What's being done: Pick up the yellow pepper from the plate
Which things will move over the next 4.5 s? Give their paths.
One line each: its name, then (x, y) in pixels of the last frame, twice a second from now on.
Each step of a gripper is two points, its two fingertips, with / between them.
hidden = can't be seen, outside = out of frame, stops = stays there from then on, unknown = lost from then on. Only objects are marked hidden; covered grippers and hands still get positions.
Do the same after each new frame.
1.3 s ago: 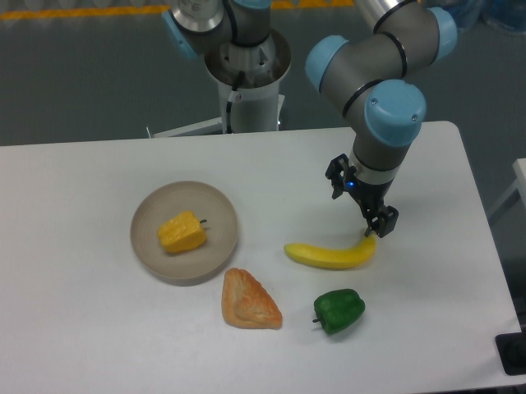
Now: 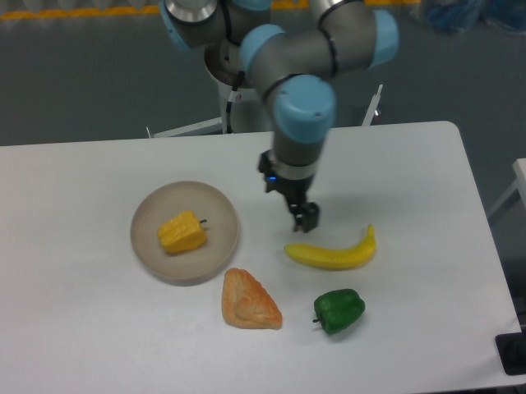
yellow bell pepper: (182, 232) (182, 232) (182, 232) (187, 232) (196, 231) (212, 229) (290, 212) (338, 209) (364, 218) (381, 223)
gripper: (299, 225)/(273, 190) (229, 230)/(208, 194) (207, 238)/(188, 203) (196, 246)/(176, 212) (187, 238)/(178, 224) (216, 229)/(211, 224) (294, 209)/(290, 206) (367, 199)/(364, 196) (384, 213)/(380, 210) (386, 223)/(383, 220)

